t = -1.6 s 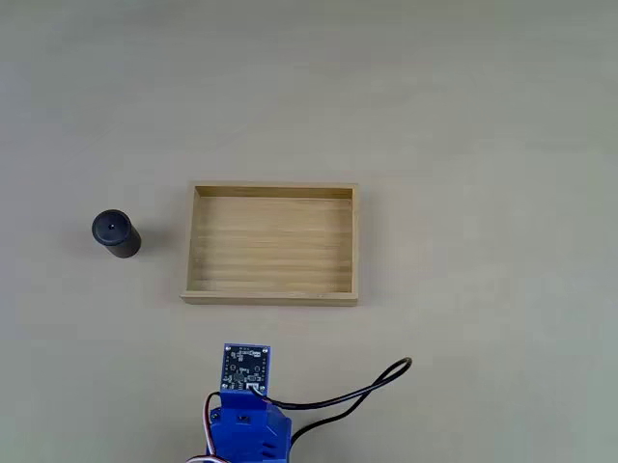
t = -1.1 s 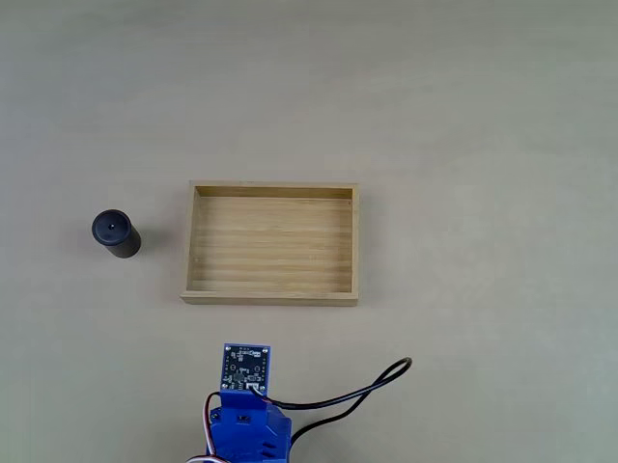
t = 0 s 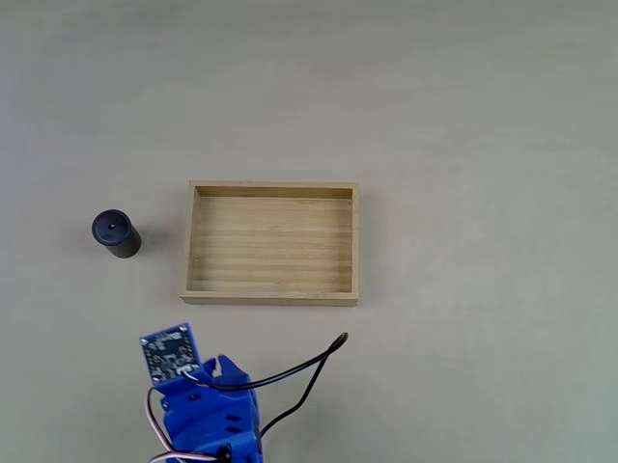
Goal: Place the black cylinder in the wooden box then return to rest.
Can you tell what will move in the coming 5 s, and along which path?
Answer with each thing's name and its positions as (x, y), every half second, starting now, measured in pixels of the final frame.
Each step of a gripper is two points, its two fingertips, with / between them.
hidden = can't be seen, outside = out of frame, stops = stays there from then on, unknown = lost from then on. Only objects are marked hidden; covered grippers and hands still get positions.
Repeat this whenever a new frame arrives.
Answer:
blue robot gripper: (211, 360)/(221, 356) (186, 329)/(203, 322) (160, 298)/(185, 288) (137, 270)/(169, 258) (125, 257)/(160, 243) (114, 244)/(151, 229) (102, 243)/(139, 227) (103, 238)/(140, 221) (102, 238)/(139, 221) (104, 241)/(141, 224) (104, 244)/(141, 227)

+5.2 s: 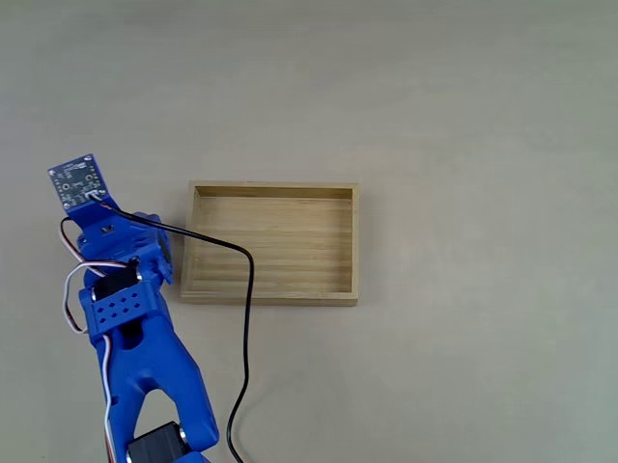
black cylinder: hidden hidden (117, 233) hidden hidden hidden hidden (124, 222) (191, 212) (261, 228) (262, 231)
blue robot gripper: (103, 245)/(141, 229) (102, 245)/(138, 229) (101, 244)/(135, 229) (101, 244)/(134, 230) (103, 243)/(135, 230) (104, 241)/(136, 227) (102, 236)/(134, 222) (108, 231)/(141, 216) (174, 220)/(210, 209) (242, 232)/(278, 229) (243, 236)/(279, 232)

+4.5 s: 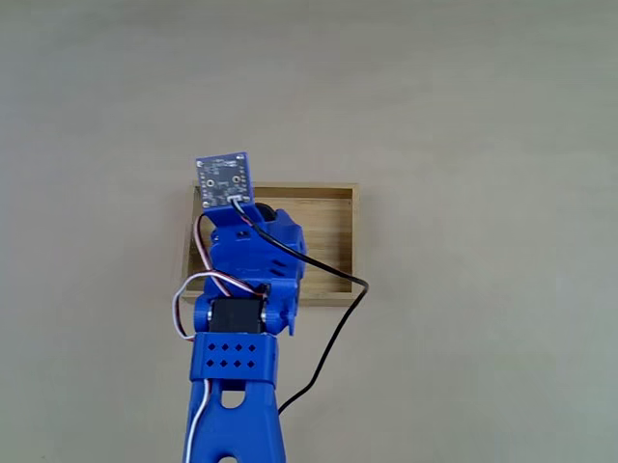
blue robot gripper: (242, 232)/(278, 229) (243, 236)/(279, 232) (244, 239)/(280, 236) (245, 242)/(281, 240) (242, 236)/(280, 231) (239, 231)/(278, 223) (235, 256)/(276, 249) (243, 311)/(283, 308) (251, 357)/(283, 355) (254, 383)/(268, 383) (252, 395)/(262, 395)

